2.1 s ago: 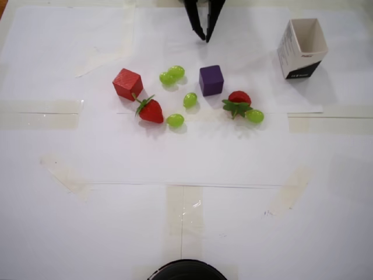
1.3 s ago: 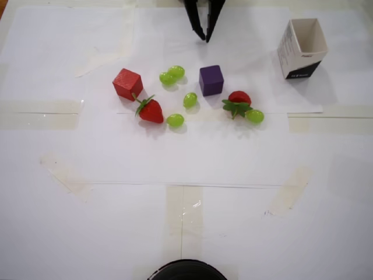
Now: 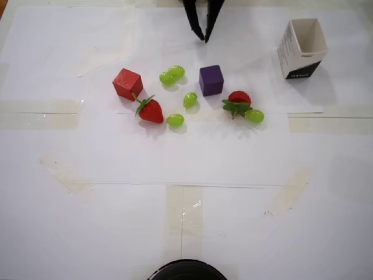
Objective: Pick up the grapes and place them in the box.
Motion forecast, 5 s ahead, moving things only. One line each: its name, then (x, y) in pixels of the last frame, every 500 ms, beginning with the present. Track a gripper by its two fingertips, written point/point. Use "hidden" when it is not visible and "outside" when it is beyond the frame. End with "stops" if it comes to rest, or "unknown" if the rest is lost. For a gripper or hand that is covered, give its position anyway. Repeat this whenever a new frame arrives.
green grape: (255, 116) (255, 116) (255, 116) (255, 116) (255, 116) (255, 116) (257, 112) (281, 83) (314, 45) hidden hidden
black robot gripper: (202, 40)/(206, 42) (211, 20)/(215, 23) (230, 36)/(234, 37) (246, 86)/(250, 82) (248, 123)/(254, 114) (247, 127)/(258, 113) (252, 119)/(262, 107) (276, 89)/(285, 79) (302, 50)/(318, 37) (292, 47)/(317, 31) (249, 30)/(277, 15)

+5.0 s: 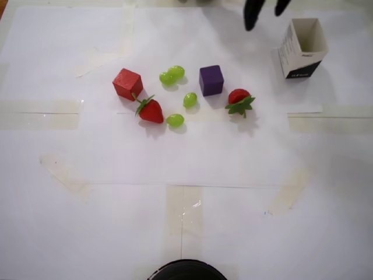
green grape: (167, 78) (167, 78) (167, 78) (167, 78) (167, 78) (167, 79) (166, 78) (163, 70) (160, 71) (158, 71) (161, 69)
green grape: (176, 72) (176, 72) (176, 72) (176, 72) (176, 72) (177, 73) (180, 79) (181, 91) stops
black robot gripper: (249, 30)/(277, 15) (197, 45)/(213, 24) (179, 60)/(190, 40) (174, 63)/(185, 47) (177, 54)/(188, 40) (176, 44)/(186, 31) (177, 68)/(186, 55) (171, 73)/(181, 58) (160, 81)/(172, 67) (156, 80)/(169, 67) (157, 78)/(169, 68)

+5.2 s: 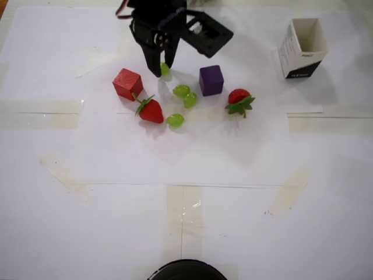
green grape: (163, 69) (166, 68) (218, 18) (302, 16) hidden hidden hidden hidden hidden hidden hidden
green grape: (181, 91) (181, 91) (181, 91) (181, 91) (181, 91) (181, 91) (181, 91) (181, 91) (181, 91) (184, 88) (185, 80)
black robot gripper: (158, 77)/(169, 68) (162, 75)/(171, 67) (214, 27)/(223, 15) (304, 25)/(307, 13) (311, 40)/(317, 20) (213, 56)/(226, 30) (182, 92)/(191, 67) (171, 97)/(181, 75) (176, 98)/(184, 79) (179, 94)/(186, 80) (180, 85)/(186, 74)

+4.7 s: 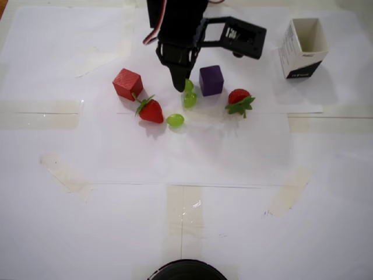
green grape: (185, 86) (184, 76) (241, 29) (296, 11) (314, 23) (310, 42) (308, 50) stops
black robot gripper: (181, 92)/(187, 80) (180, 81)/(186, 70) (234, 33)/(245, 23) (287, 15)/(301, 4) (286, 26)/(303, 14) (249, 44)/(272, 31) (203, 75)/(231, 66) (169, 103)/(199, 97) (173, 106)/(199, 99) (178, 106)/(199, 100) (184, 103)/(199, 100)

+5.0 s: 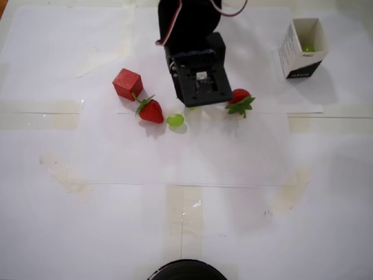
green grape: hidden (258, 41) (273, 40) (287, 40) (301, 40) stops
green grape: (175, 120) (175, 120) (175, 120) (175, 120) (175, 120) (175, 120) (175, 120) (175, 120) (173, 120) (175, 118) (178, 113)
black robot gripper: (184, 103)/(199, 100) (249, 48)/(264, 39) (267, 47)/(282, 35) (285, 45)/(301, 31) (302, 44)/(319, 27) (244, 63)/(269, 47) (185, 108)/(212, 95) (161, 127)/(188, 117) (162, 128)/(186, 120) (166, 126)/(185, 119) (172, 121)/(187, 116)

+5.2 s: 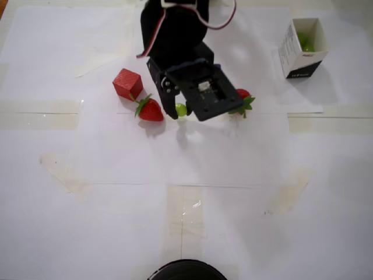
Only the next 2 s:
green grape: (180, 110) (236, 74) (292, 39) (301, 39) (300, 41)
black robot gripper: (175, 119)/(188, 114) (232, 82)/(245, 74) (290, 45)/(301, 35) (306, 34)/(319, 18) (285, 20)/(298, 12)

